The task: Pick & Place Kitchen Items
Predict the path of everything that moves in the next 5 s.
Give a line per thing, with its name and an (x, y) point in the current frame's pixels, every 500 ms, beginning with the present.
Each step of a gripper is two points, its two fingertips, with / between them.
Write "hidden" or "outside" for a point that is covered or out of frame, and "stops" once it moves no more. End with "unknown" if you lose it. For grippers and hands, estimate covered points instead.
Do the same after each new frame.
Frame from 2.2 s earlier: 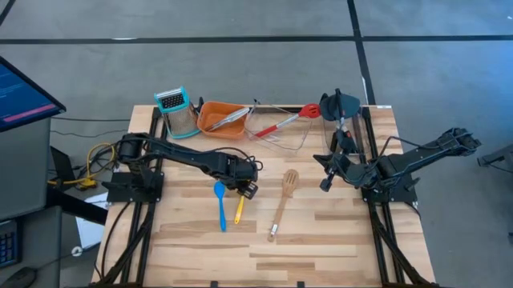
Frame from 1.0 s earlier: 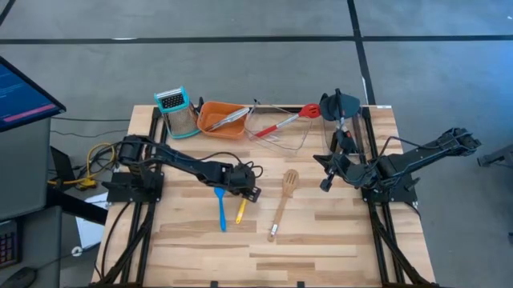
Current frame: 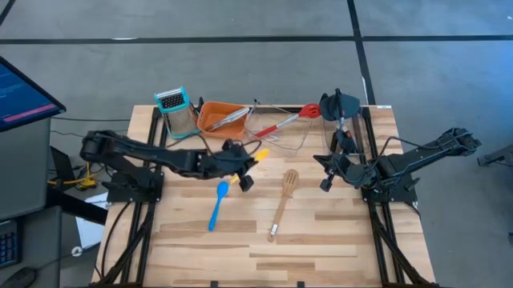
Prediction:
yellow spoon: (250, 165) (256, 147) (260, 135) (263, 141) (264, 144) (263, 145) (260, 150) stops
robot's left gripper: (257, 161)/(257, 161) (261, 140)/(261, 140) (266, 131)/(266, 131) (269, 140)/(269, 140) (269, 139)/(269, 139) (270, 143)/(270, 143) (266, 149)/(266, 149) (266, 149)/(266, 150) (264, 151)/(264, 151) (264, 149)/(264, 150) (261, 138)/(261, 146)
robot's right gripper: (314, 156)/(314, 156) (314, 156)/(314, 156) (314, 156)/(314, 156) (314, 156)/(314, 156) (312, 155)/(312, 155) (283, 164)/(283, 164) (268, 153)/(268, 153) (251, 162)/(254, 148) (251, 156)/(252, 153) (252, 155)/(252, 153) (255, 152)/(255, 150)

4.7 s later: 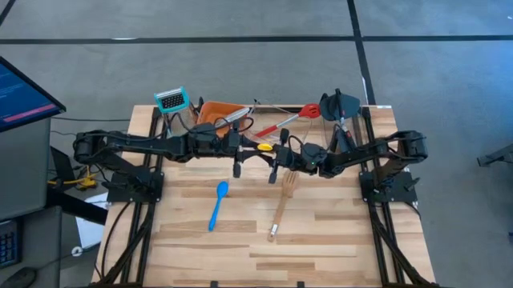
yellow spoon: (259, 152) (264, 153) (282, 123) (287, 123) (286, 123) (284, 124) (271, 138) stops
robot's left gripper: (263, 144)/(264, 147) (250, 131)/(251, 141) (224, 134)/(224, 143) (222, 140)/(223, 147) (222, 141)/(223, 148) (222, 141)/(223, 148) (222, 141)/(223, 147) (221, 144)/(222, 151) stops
robot's right gripper: (253, 153)/(253, 152) (258, 150)/(258, 149) (277, 123)/(278, 122) (287, 125)/(288, 124) (282, 129)/(283, 128) (282, 130)/(283, 129) (278, 132)/(282, 123) (286, 137)/(286, 136) (281, 141)/(281, 141) (290, 160)/(290, 160) (301, 167)/(301, 167)

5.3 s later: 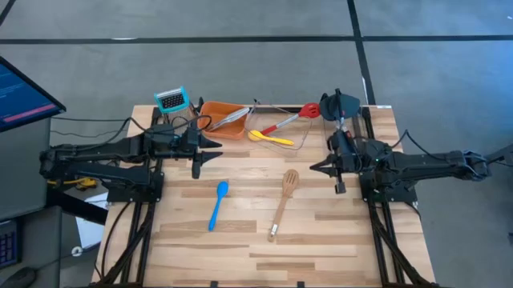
robot's left gripper: (222, 145)/(223, 152) (222, 144)/(223, 151) (224, 142)/(224, 147) (228, 167)/(228, 167) (214, 202)/(214, 202) (210, 220)/(210, 220) (211, 219)/(212, 220) (211, 215)/(216, 216) (212, 212)/(217, 213) (217, 209)/(217, 209) (218, 208)/(218, 208)

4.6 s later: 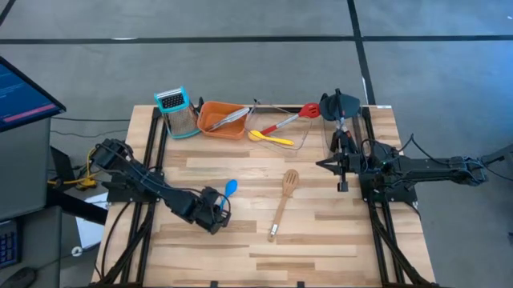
blue spoon: (223, 202) (224, 202) (225, 195) (225, 192) stops
robot's left gripper: (217, 208)/(217, 209) (218, 207)/(218, 207) (221, 199)/(221, 199) (220, 197)/(220, 197) (219, 204)/(219, 204) (213, 213)/(213, 213) (207, 208)/(207, 208) stops
robot's right gripper: (316, 163)/(316, 163) (316, 163)/(316, 163) (306, 169)/(306, 169) (282, 172)/(282, 172) (271, 174)/(271, 174) (258, 176)/(258, 176) (255, 176)/(255, 176) (255, 175)/(255, 175) (253, 175)/(253, 174) (246, 172)/(250, 165) (235, 182)/(239, 178)

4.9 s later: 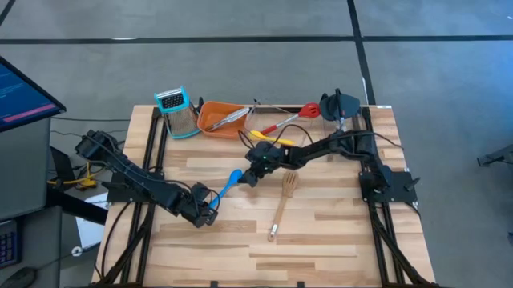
blue spoon: (225, 189) (223, 187) (221, 187) (220, 187) (220, 187) (220, 187) (220, 187) (220, 186) (221, 185) (226, 177) (235, 147)
robot's left gripper: (209, 207)/(209, 207) (209, 208)/(209, 208) (209, 208)/(209, 208) (212, 206)/(212, 206) (207, 190)/(209, 192) (213, 185)/(219, 190) (220, 194)/(224, 198) (222, 195)/(222, 196) (223, 195)/(223, 195) (228, 185)/(228, 186) (241, 150)/(241, 151)
robot's right gripper: (238, 182)/(241, 178) (230, 178)/(232, 174) (226, 174)/(226, 174) (226, 175)/(226, 175) (227, 176)/(227, 175) (227, 176)/(227, 176) (225, 175)/(225, 175) (225, 175)/(225, 175) (230, 175)/(229, 172) (250, 168)/(248, 164) (271, 160)/(271, 160)

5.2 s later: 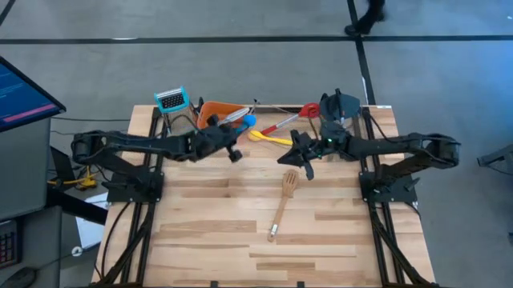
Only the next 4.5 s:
blue spoon: (238, 132) (263, 121) (269, 121) (271, 126) (273, 142) stops
robot's left gripper: (241, 131)/(241, 132) (264, 117)/(264, 118) (273, 119)/(273, 120) (273, 120)/(274, 124) (273, 117)/(275, 126) (273, 129)/(273, 134) (245, 163)/(245, 163) (239, 181)/(239, 181) (239, 189)/(239, 189) (239, 190)/(239, 190)
robot's right gripper: (277, 161)/(277, 161) (289, 166)/(289, 166) (290, 171)/(290, 171) (289, 171)/(289, 171) (289, 171)/(289, 171) (289, 171)/(289, 171) (288, 173)/(288, 173) (293, 192)/(293, 192) (286, 206)/(286, 206) (285, 222)/(285, 222)

